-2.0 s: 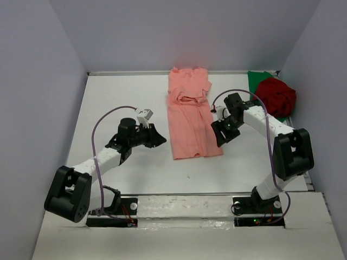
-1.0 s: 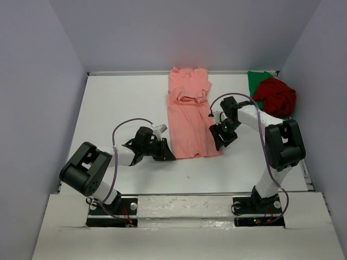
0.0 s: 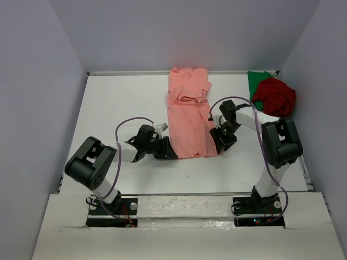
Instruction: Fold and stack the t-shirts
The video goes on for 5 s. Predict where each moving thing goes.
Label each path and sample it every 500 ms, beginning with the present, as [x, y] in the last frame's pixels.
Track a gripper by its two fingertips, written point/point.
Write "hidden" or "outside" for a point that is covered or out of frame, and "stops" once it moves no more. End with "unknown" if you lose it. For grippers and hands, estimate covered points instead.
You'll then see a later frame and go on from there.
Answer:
pink t-shirt: [192, 115] [192, 115] [192, 115] [192, 115] [192, 115] [192, 115] [192, 114] [192, 113] [191, 109] stops
robot's left gripper: [174, 157]/[178, 157] [175, 157]/[178, 157] [178, 156]/[178, 156] [178, 154]/[178, 154] [178, 154]/[178, 154] [180, 151]/[180, 151] [182, 147]/[182, 147] [181, 152]/[181, 152] [172, 132]/[172, 132] [172, 128]/[172, 128] [171, 123]/[171, 123]
robot's right gripper: [217, 153]/[224, 150] [218, 153]/[223, 150] [218, 153]/[223, 151] [218, 153]/[223, 150] [219, 153]/[219, 153] [221, 155]/[221, 155] [225, 153]/[225, 153] [223, 151]/[223, 151] [220, 142]/[220, 142] [212, 130]/[212, 130] [212, 126]/[212, 126]

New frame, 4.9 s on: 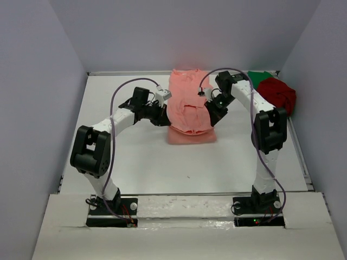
robot's left gripper: [171, 123]/[171, 123] [169, 118]/[169, 118] [169, 114]/[169, 114] [168, 109]/[168, 109] [167, 110]/[168, 111] [157, 94]/[169, 101] [130, 84]/[145, 91] [112, 111]/[128, 118] [109, 110]/[126, 117] [109, 110]/[126, 117] [117, 111]/[133, 119]
robot's right gripper: [212, 125]/[212, 125] [212, 121]/[212, 121] [211, 113]/[211, 113] [211, 111]/[211, 111] [210, 111]/[210, 111] [207, 110]/[216, 102] [210, 98]/[210, 98] [192, 124]/[192, 124] [190, 119]/[190, 119] [196, 105]/[196, 105] [209, 90]/[209, 90]

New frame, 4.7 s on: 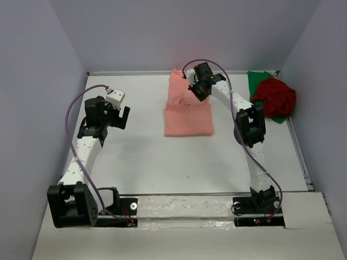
robot's left gripper: [109, 110]/[126, 117] [131, 117]/[144, 124] [144, 131]/[153, 132] [153, 130]/[161, 129] [165, 131]/[171, 131] [162, 133]/[169, 134] [163, 134]/[170, 135] [169, 136]/[175, 138] [169, 136]/[170, 136] stops
robot's right gripper: [199, 98]/[199, 98] [216, 100]/[224, 93] [222, 133]/[229, 130] [209, 135]/[216, 133] [207, 130]/[214, 129] [211, 128]/[219, 127] [212, 127]/[220, 126] [213, 127]/[221, 126] [214, 128]/[221, 127] [212, 129]/[219, 128] [210, 133]/[216, 132]

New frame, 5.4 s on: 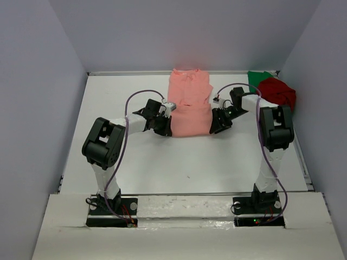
pink t-shirt: [190, 103] [190, 103] [190, 106] [190, 108] [191, 111] [191, 113] [192, 115] [192, 116] [192, 113] [191, 112] [190, 111]
robot's left gripper: [171, 135]/[171, 135] [171, 135]/[171, 135] [171, 135]/[171, 135] [169, 141]/[169, 141] [169, 145]/[169, 145] [169, 148]/[169, 148] [170, 144]/[170, 144] [171, 131]/[171, 131] [171, 115]/[171, 115] [167, 111]/[167, 111] [167, 104]/[167, 104]
robot's right gripper: [209, 133]/[214, 133] [209, 134]/[211, 134] [211, 134]/[211, 134] [214, 135]/[214, 135] [218, 135]/[218, 135] [221, 139]/[221, 139] [222, 131]/[222, 131] [220, 125]/[220, 125] [217, 112]/[217, 112] [212, 105]/[212, 105] [210, 100]/[210, 100]

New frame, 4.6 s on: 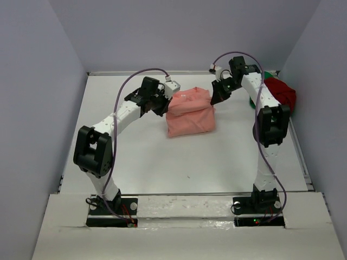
robot's left gripper: [167, 110]/[167, 110] [168, 103]/[168, 103] [164, 101]/[169, 105] [140, 61]/[154, 69] [152, 115]/[152, 115] [170, 114]/[170, 114] [179, 118]/[179, 118] [182, 119]/[182, 119] [179, 118]/[179, 118] [180, 120]/[180, 120] [163, 100]/[168, 105]
robot's right gripper: [211, 104]/[211, 104] [210, 100]/[210, 100] [205, 103]/[213, 97] [210, 94]/[215, 90] [219, 119]/[220, 118] [218, 129]/[220, 128] [216, 123]/[219, 122] [212, 123]/[215, 122] [214, 124]/[214, 124] [221, 122]/[221, 122] [217, 112]/[226, 106]

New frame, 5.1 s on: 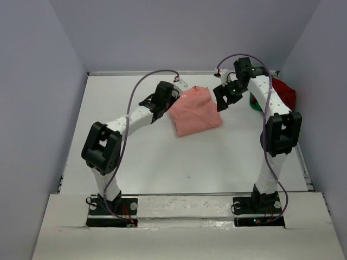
robot's left gripper: [160, 96]/[166, 101] [122, 97]/[138, 100] [130, 106]/[143, 106] [129, 106]/[142, 107] [125, 104]/[140, 107] [122, 104]/[137, 108] [125, 110]/[139, 112] [127, 112]/[141, 112] [130, 111]/[144, 113] [132, 111]/[146, 113] [134, 111]/[147, 114]
robot's right gripper: [218, 111]/[226, 105] [208, 115]/[208, 115] [204, 103]/[204, 103] [190, 119]/[190, 119] [188, 119]/[189, 110] [192, 102]/[197, 91] [187, 138]/[191, 128] [180, 147]/[183, 138] [177, 146]/[180, 137] [176, 142]/[179, 133] [179, 137]/[180, 134]

